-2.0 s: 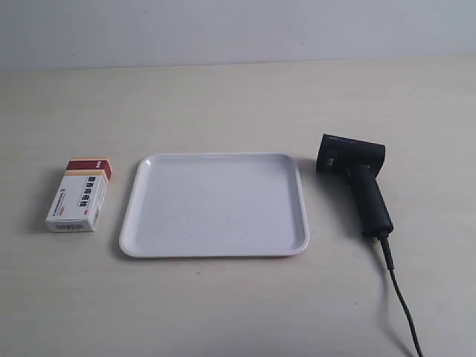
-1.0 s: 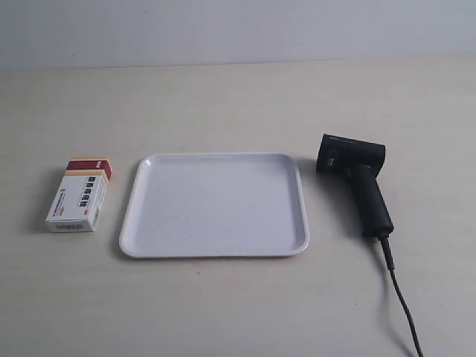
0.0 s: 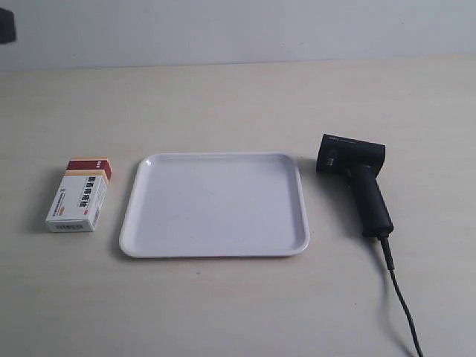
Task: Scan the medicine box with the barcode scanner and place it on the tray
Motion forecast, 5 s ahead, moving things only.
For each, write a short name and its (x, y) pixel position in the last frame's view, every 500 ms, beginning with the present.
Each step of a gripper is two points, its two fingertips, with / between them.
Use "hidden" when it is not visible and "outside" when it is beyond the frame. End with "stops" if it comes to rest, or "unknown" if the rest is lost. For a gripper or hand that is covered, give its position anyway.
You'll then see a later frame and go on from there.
white and red medicine box: (79, 195) (79, 195) (79, 195) (79, 195) (79, 195) (79, 195) (79, 195) (79, 195) (79, 195) (79, 192) (79, 178)
robot's left gripper: (21, 33)/(22, 33) (65, 93)/(65, 93) (68, 76)/(68, 76) (39, 109)/(40, 109) (45, 161)/(97, 154) (46, 161)/(99, 154) (53, 165)/(109, 167) (65, 173)/(119, 177) (66, 179)/(119, 183) (72, 182)/(111, 185) (68, 172)/(107, 176)
robot's right gripper: outside outside outside (468, 163)/(469, 163) (454, 167)/(454, 167) (454, 162)/(459, 163) (430, 166)/(454, 171) (431, 163)/(454, 168) stops

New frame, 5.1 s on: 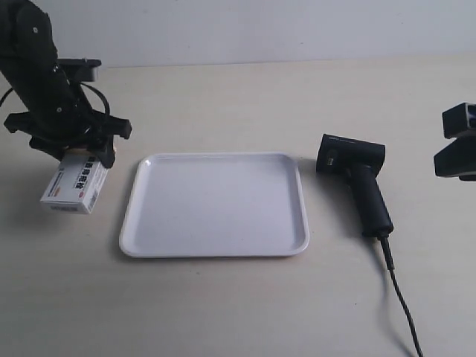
white and red medicine box: (79, 175) (128, 167) (132, 168) (137, 170) (141, 171) (142, 168) (144, 170) (146, 176) (148, 176) (150, 173) (162, 178)
black barcode scanner: (359, 180) (359, 180) (359, 180) (359, 180) (359, 180) (361, 180) (347, 181) (322, 183) (313, 193) (323, 190) (355, 176)
robot's left gripper: (73, 163)/(112, 167) (125, 150)/(164, 154) (138, 157)/(177, 162) (139, 156)/(177, 161) (139, 155)/(178, 160) (141, 151)/(179, 156) (142, 150)/(180, 155) (144, 160)/(181, 165) (155, 147)/(192, 151) (155, 148)/(192, 153) (151, 159)/(188, 165)
robot's right gripper: (434, 167)/(458, 172) (386, 172)/(434, 186) (350, 168)/(395, 176) (350, 178)/(394, 187) (340, 178)/(385, 187) (340, 182)/(380, 190) (344, 187)/(374, 192) (302, 190)/(334, 188) (283, 220)/(316, 211) (293, 216)/(326, 208) (339, 180)/(373, 179)

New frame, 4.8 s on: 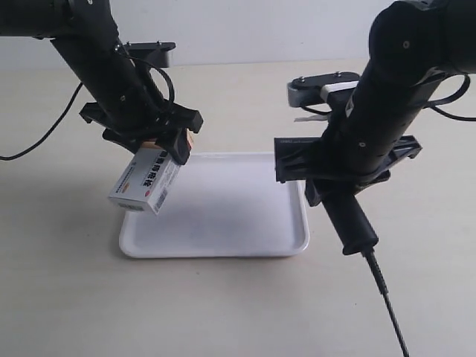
white and red medicine box: (152, 172) (178, 187) (191, 193) (195, 190) (197, 195) (200, 199) (201, 202) stops
black barcode scanner: (329, 187) (393, 158) (378, 179) (370, 182) (367, 183) (364, 184) stops
robot's left gripper: (151, 157)/(188, 162) (178, 169)/(215, 176) (190, 180)/(226, 188) (194, 172)/(228, 180) (194, 169)/(229, 178) (196, 170)/(231, 179) (206, 185)/(238, 197) (199, 175)/(239, 194) (177, 109)/(178, 109) (120, 50)/(121, 51) outside
robot's right gripper: (304, 199)/(338, 193) (367, 171)/(402, 173) (354, 186)/(386, 188) (349, 191)/(380, 192) (341, 191)/(373, 194) (334, 196)/(382, 200) (340, 153)/(392, 157) (338, 152)/(390, 157) (369, 117)/(383, 119) (405, 38)/(405, 38) outside

